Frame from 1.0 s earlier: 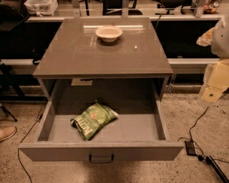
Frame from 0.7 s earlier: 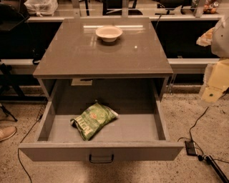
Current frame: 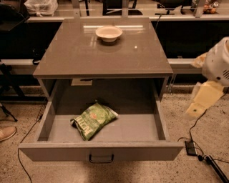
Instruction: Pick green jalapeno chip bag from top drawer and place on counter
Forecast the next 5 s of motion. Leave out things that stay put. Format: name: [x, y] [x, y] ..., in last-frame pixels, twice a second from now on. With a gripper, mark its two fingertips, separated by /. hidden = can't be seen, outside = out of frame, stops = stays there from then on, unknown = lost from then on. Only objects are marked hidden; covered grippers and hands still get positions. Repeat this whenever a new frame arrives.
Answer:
robot gripper: [188, 117]/[192, 64] [153, 122]/[166, 81] [120, 121]/[142, 91] [113, 122]/[135, 93] [106, 123]/[128, 94] [99, 124]/[120, 97] [96, 123]/[117, 98] [95, 122]/[117, 100] [94, 124]/[115, 103] [93, 124]/[113, 105] [96, 122]/[106, 109]

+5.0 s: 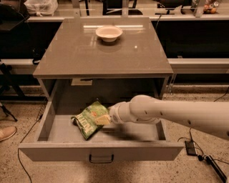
green jalapeno chip bag: [93, 119] [91, 117] [91, 113] [92, 107] [94, 102] [97, 89] [102, 58] [101, 44] [97, 38] [101, 44] [106, 51]
robot gripper: [96, 122]/[106, 109] [98, 117]/[103, 110] [101, 110]/[104, 104] [103, 106]/[107, 99] [105, 101]/[110, 94] [109, 88]/[114, 81] [114, 60]/[120, 54] [112, 46]/[118, 41] [107, 38]/[113, 35] [105, 43]/[117, 38] [101, 50]/[129, 40]

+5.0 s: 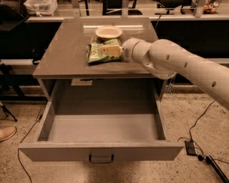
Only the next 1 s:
robot gripper: [101, 50]/[129, 40] [108, 57]/[144, 46] [121, 63]/[161, 54]

